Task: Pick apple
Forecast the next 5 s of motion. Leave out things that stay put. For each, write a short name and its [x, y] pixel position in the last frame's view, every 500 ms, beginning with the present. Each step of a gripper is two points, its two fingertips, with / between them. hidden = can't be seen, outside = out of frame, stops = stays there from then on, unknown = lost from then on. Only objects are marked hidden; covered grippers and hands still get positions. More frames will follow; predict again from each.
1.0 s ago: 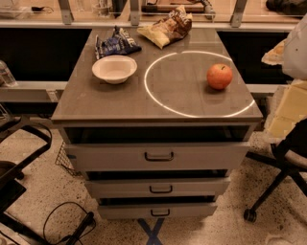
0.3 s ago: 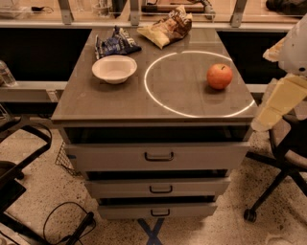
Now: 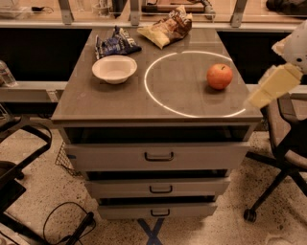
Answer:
red apple: [220, 77] [220, 77] [220, 77] [220, 77] [220, 77] [220, 77] [220, 77] [220, 77] [220, 77] [215, 77] [210, 78]
robot gripper: [247, 104]/[273, 48] [237, 76]/[277, 31] [234, 67]/[278, 26] [224, 73]/[264, 38] [220, 78]/[255, 47] [216, 84]/[248, 55] [212, 89]/[242, 62] [209, 93]/[237, 66] [206, 92]/[233, 66] [202, 88]/[224, 68] [198, 84]/[214, 70]

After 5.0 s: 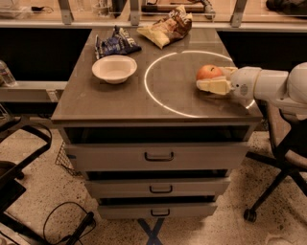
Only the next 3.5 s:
red apple: [210, 78] [208, 78] [207, 78] [210, 65] [215, 49] [218, 38] [220, 27] [221, 20]
robot gripper: [198, 84]/[214, 70] [197, 84]/[212, 70] [195, 84]/[210, 70] [198, 73]/[213, 57] [203, 59]/[219, 39] [204, 50]/[221, 28] [205, 40]/[224, 17] [205, 34]/[225, 9]

